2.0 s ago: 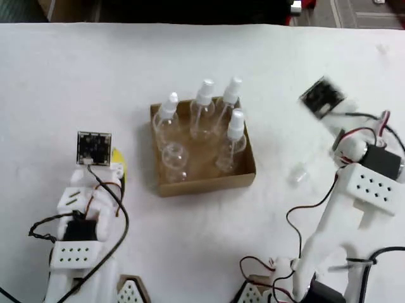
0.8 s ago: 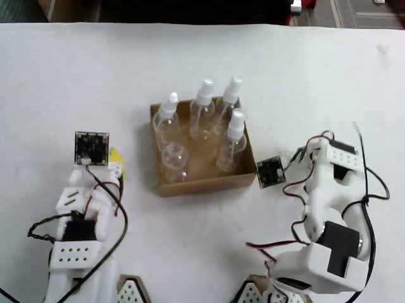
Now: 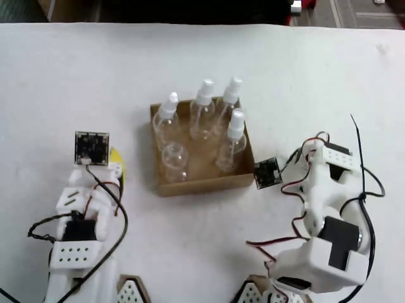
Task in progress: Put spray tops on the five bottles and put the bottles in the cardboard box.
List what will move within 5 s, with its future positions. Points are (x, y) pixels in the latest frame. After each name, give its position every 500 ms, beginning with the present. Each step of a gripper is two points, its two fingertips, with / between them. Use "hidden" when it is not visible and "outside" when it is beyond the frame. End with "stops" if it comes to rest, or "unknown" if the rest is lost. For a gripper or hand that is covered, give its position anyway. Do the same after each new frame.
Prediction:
white spray top: hidden hidden (296, 112) (273, 96) (226, 85) (203, 98) (195, 105) (191, 107) (188, 106) (185, 105) (184, 116)
right gripper: (302, 177)/(296, 168) (296, 158)/(299, 146) (284, 113)/(302, 104) (258, 79)/(279, 72) (212, 66)/(228, 59) (190, 83)/(203, 76) (183, 91)/(195, 85) (179, 93)/(190, 88) (176, 92)/(187, 87) (173, 92)/(184, 87) (172, 104)/(181, 99)

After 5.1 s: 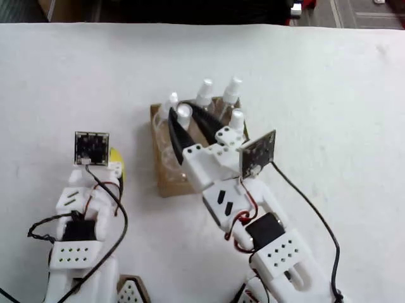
white spray top: (184, 119) (184, 133) (181, 136) (178, 140) (175, 144) stops
left gripper: (102, 146)/(108, 146) (102, 146)/(108, 146) (102, 146)/(108, 146) (102, 146)/(108, 146) (102, 146)/(108, 146) (102, 146)/(108, 146) (102, 146)/(108, 146) (91, 133)/(97, 133) (45, 132)/(51, 133) (10, 201)/(17, 202) (47, 196)/(53, 198)
right gripper: (171, 107)/(181, 102) (173, 121)/(189, 118) (170, 124)/(185, 122) (167, 130)/(181, 126) (163, 139)/(183, 129) (167, 140)/(196, 123) (173, 135)/(203, 116) (236, 109)/(253, 100) (305, 158)/(315, 155) outside (294, 208)/(301, 206)

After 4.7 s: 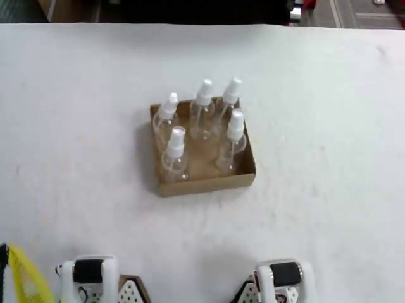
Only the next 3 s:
left gripper: (4, 244)/(11, 245) (75, 163)/(81, 166) (108, 177)/(114, 179) (106, 201)/(112, 202) stops
right gripper: outside (294, 208)/(301, 206) (254, 162)/(260, 163) (257, 199)/(263, 200) (256, 208)/(263, 209) stops

